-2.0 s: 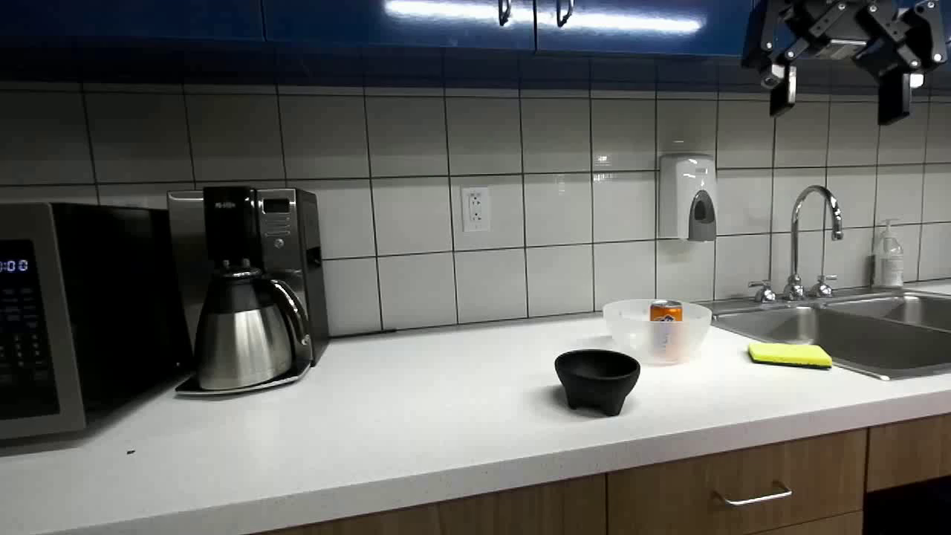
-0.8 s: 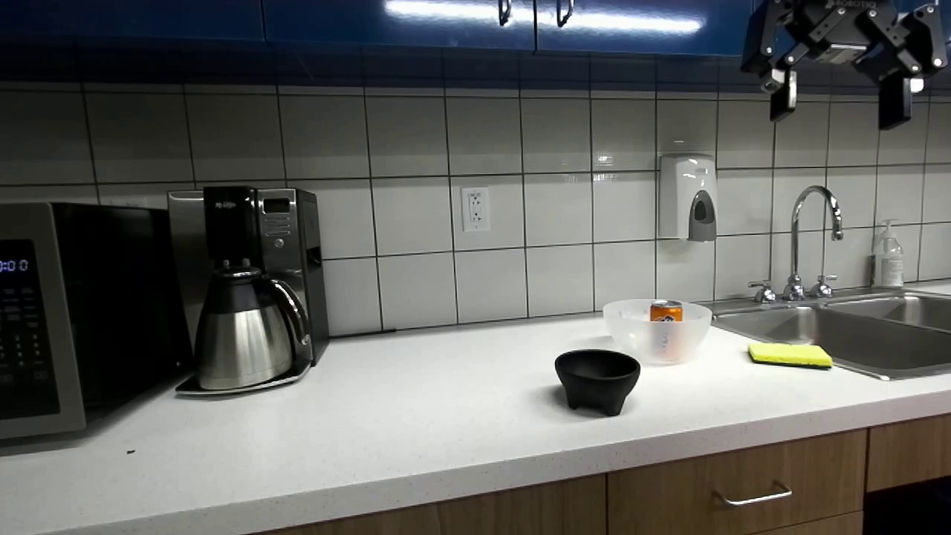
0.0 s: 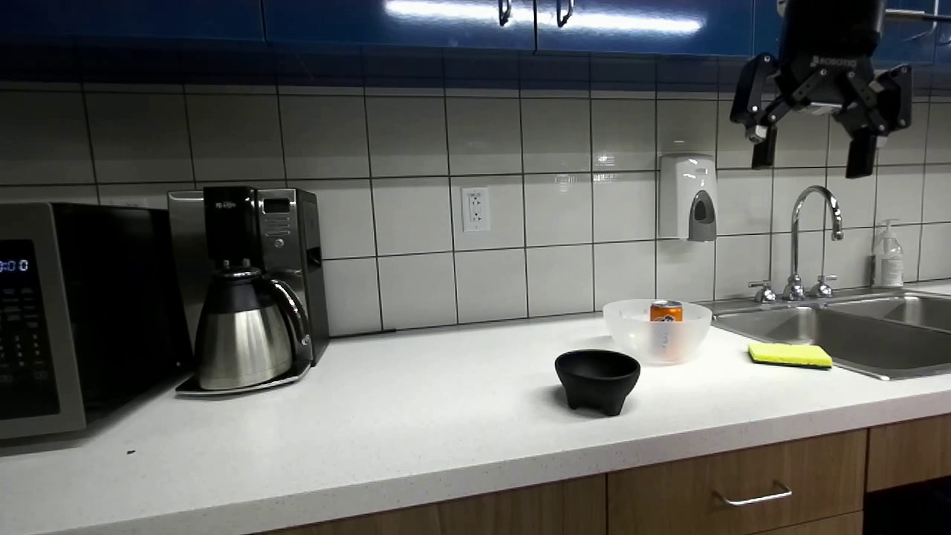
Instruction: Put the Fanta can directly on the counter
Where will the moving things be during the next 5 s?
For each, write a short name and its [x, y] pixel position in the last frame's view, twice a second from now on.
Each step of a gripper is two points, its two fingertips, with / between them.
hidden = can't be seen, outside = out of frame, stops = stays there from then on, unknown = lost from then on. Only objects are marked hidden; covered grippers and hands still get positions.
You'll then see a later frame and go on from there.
gripper: [853, 177]/[768, 169] [845, 219]/[769, 212] [832, 259]/[763, 256] [808, 277]/[743, 274] [779, 279]/[720, 277] [760, 281]/[705, 281] [737, 285]/[686, 285] [717, 301]/[668, 302] [700, 313]/[654, 313] [692, 323]/[646, 323] [691, 325]/[646, 325]

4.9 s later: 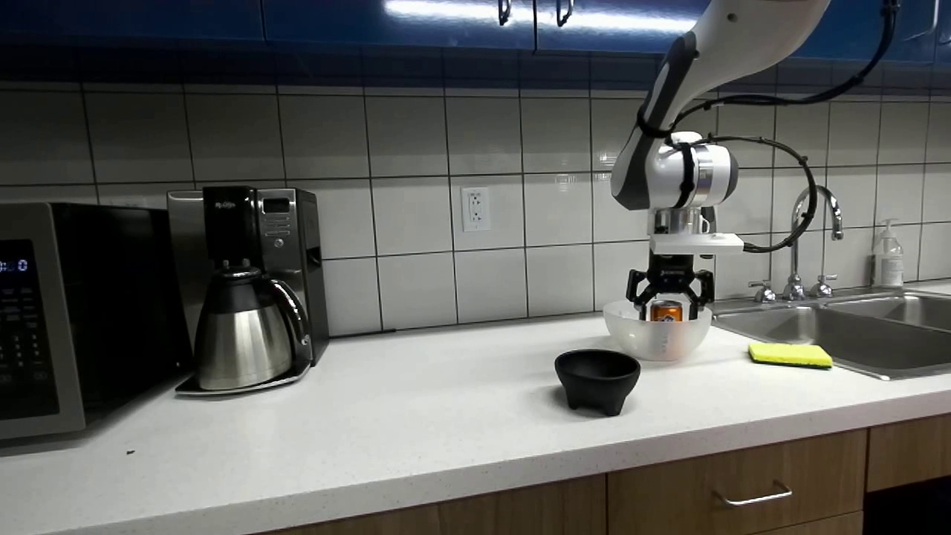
orange Fanta can: [664, 330] [667, 329] [668, 328] [669, 317] [673, 296] [682, 274] [695, 254] [714, 246] [742, 255] [770, 274] [785, 301]
gripper: [691, 325]/[646, 325] [685, 329]/[655, 329] [687, 328]/[657, 329] [690, 319]/[660, 319] [691, 294]/[661, 294] [702, 273]/[670, 273] [716, 252]/[683, 251] [734, 242]/[698, 241] [769, 251]/[729, 249] [802, 271]/[758, 268] [815, 297]/[770, 294]

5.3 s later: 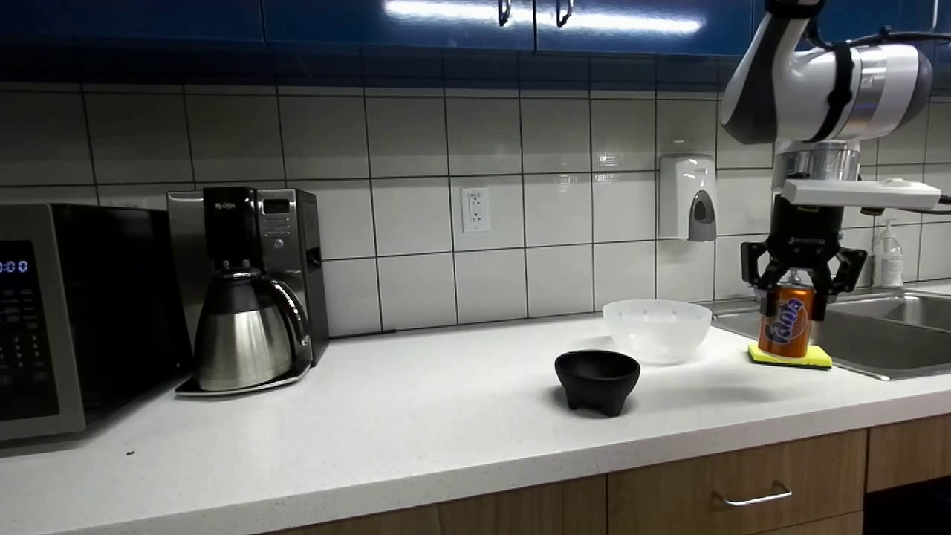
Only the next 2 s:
orange Fanta can: [786, 321] [785, 342] [784, 348] [784, 353] [783, 358]
gripper: [814, 319]/[770, 315] [812, 343]/[769, 340] [809, 352]/[767, 349] [815, 342]/[753, 338] [813, 325]/[752, 322]

